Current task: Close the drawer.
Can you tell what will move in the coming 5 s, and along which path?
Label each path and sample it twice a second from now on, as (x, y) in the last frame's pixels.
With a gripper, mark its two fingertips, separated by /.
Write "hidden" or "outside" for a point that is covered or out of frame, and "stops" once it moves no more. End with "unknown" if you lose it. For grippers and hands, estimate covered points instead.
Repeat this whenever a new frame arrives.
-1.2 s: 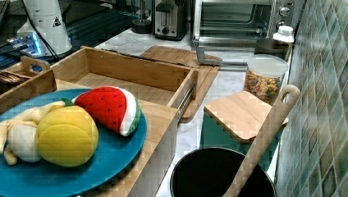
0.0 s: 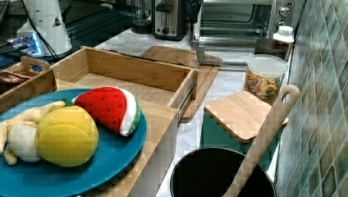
wooden drawer: (123, 83) (123, 83) (123, 83) (120, 86) (116, 90) (113, 94) hidden hidden hidden hidden hidden
round yellow plush fruit: (67, 136) (67, 136) (67, 136) (67, 136) (67, 136) (67, 136) (66, 137) (63, 139) (61, 141) stops
white plush garlic: (25, 143) (25, 143) (25, 143) (25, 143) (25, 143) (25, 143) (24, 143) (21, 145) (19, 147) stops
black robot gripper: (191, 23)/(194, 22) (178, 40)/(181, 39) (165, 56)/(168, 56) (159, 66)/(161, 66) (156, 72)/(159, 72) (148, 82)/(151, 82) (129, 100)/(133, 100) stops

